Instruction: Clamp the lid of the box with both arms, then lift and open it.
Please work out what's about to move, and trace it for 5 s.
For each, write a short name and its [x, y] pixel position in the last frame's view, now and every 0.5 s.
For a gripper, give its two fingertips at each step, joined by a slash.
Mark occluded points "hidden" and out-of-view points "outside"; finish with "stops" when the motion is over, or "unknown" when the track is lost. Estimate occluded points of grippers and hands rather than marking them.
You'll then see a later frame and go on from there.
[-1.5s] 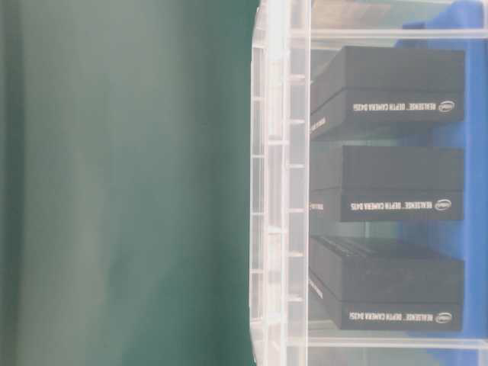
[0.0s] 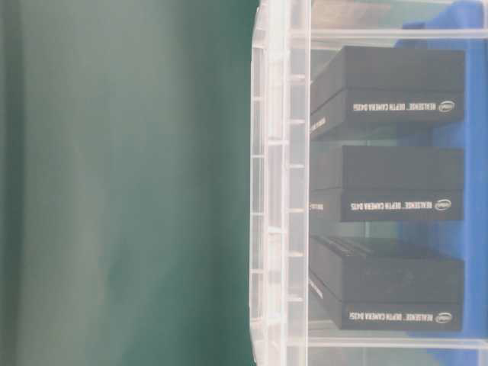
clear plastic lid: [267, 185] [267, 185] [267, 185] [267, 185] [267, 185] [267, 184] [267, 183] [267, 181] [266, 182] [264, 187] [251, 190]

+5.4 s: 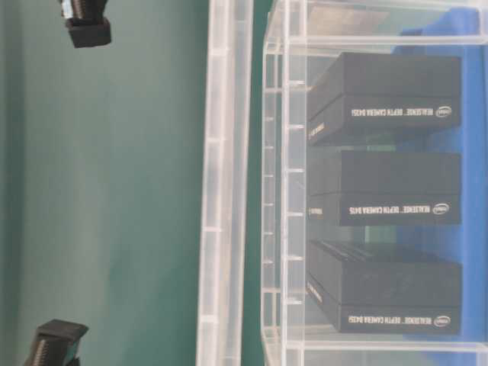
clear plastic lid: [225, 184] [206, 186] [200, 183] [205, 185] [230, 187] [284, 187] [354, 184] [416, 190] [461, 197] [475, 198] hidden

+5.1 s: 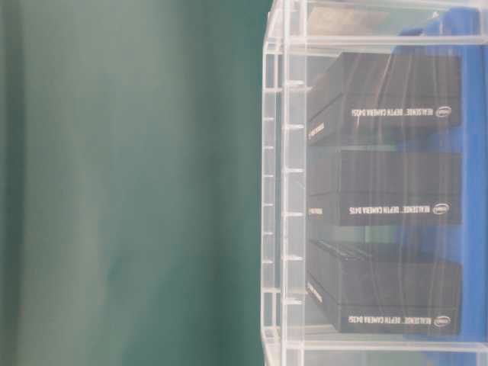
left gripper: outside outside outside outside outside outside [67, 320]/[79, 326] [83, 329]/[95, 335] [104, 343]/[115, 348] [98, 347]/[109, 352] [98, 348]/[109, 352]
right gripper: outside outside outside outside [133, 19]/[146, 8] [127, 26]/[138, 17] [116, 37]/[127, 31] [120, 39]/[131, 34] [131, 36]/[142, 31] stops

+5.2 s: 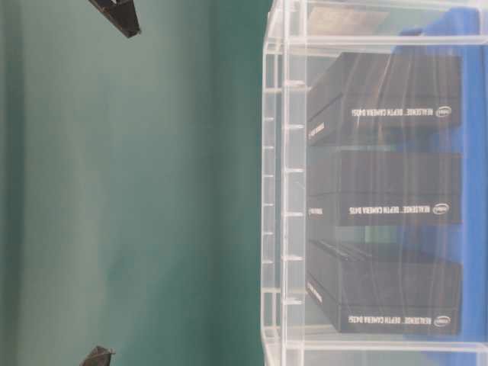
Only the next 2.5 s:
right gripper: [129, 37]/[140, 32] [127, 38]/[138, 33] [127, 38]/[138, 33] [130, 37]/[141, 32] [142, 35]/[153, 30] [149, 34]/[160, 29]

